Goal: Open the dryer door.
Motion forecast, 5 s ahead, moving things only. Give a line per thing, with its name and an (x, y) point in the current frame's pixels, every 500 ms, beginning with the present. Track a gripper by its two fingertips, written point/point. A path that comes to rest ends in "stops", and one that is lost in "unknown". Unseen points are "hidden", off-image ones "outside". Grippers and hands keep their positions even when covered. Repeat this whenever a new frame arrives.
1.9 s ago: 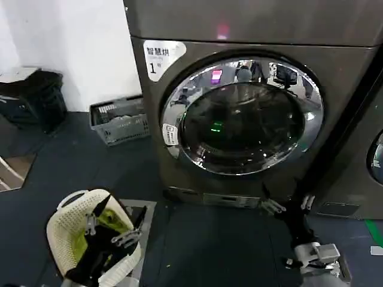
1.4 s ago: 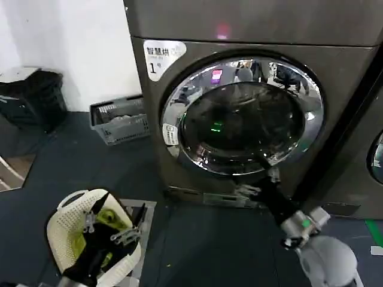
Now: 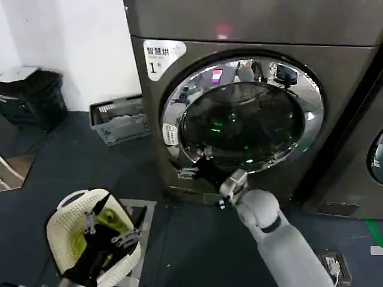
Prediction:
round chrome-rimmed glass dryer door: (242, 117) (242, 117) (242, 117) (242, 117) (241, 118) (238, 121) (238, 128) (238, 135) (242, 146) (251, 157) (259, 163)
left gripper: (110, 193)/(146, 206) (111, 194)/(147, 206) (113, 195)/(150, 206) (113, 194)/(150, 206) (113, 194)/(150, 205) (105, 193)/(142, 202) (83, 182)/(118, 189) (73, 172)/(107, 178) (80, 163)/(112, 170) (103, 154)/(132, 164) (132, 148)/(158, 163)
right gripper: (168, 160)/(194, 142) (162, 158)/(187, 139) (159, 155)/(183, 136) (154, 152)/(180, 131) (153, 154)/(179, 133) (150, 169)/(178, 142) (153, 188)/(180, 154) (161, 213)/(183, 169) (179, 241)/(191, 183) (202, 265)/(206, 198) (221, 271)/(221, 209)

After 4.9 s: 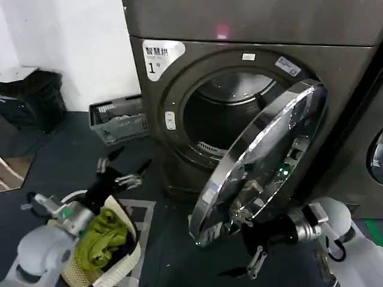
round chrome-rimmed glass dryer door: (259, 163) (259, 164) (262, 166) (270, 173) (286, 184) (304, 192) (326, 196) (344, 197) (360, 194) (372, 188) (375, 177)
left gripper: (124, 146)/(151, 160) (162, 154)/(184, 174) (184, 166)/(203, 195) (204, 178)/(221, 213) (220, 191)/(238, 225) (239, 196)/(256, 231) (272, 194)/(287, 232) (297, 190)/(314, 229) (325, 186)/(344, 224) (350, 179)/(370, 215) (346, 167)/(366, 200)
right gripper: (217, 274)/(219, 209) (236, 257)/(231, 209) (274, 228)/(282, 185) (296, 211)/(312, 170) outside outside outside outside outside outside outside

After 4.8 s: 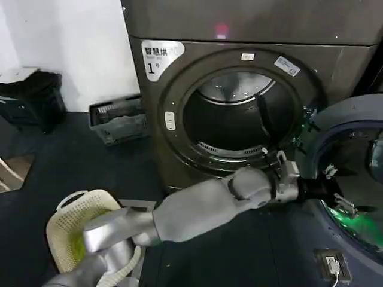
round chrome-rimmed glass dryer door: (376, 184) (375, 167) (373, 161) stops
left gripper: (357, 174)/(377, 209) (330, 156)/(351, 186) (324, 155)/(344, 183) (346, 156)/(366, 189) (346, 153)/(369, 185) (298, 155)/(317, 188) (250, 157)/(265, 191) (192, 173)/(200, 205) (137, 188)/(143, 219) (92, 202)/(95, 232) (65, 214)/(65, 245)

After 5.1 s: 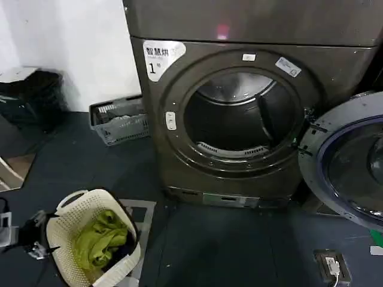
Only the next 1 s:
left gripper: (60, 216)/(60, 247) (56, 216)/(57, 248) (53, 217)/(53, 249)

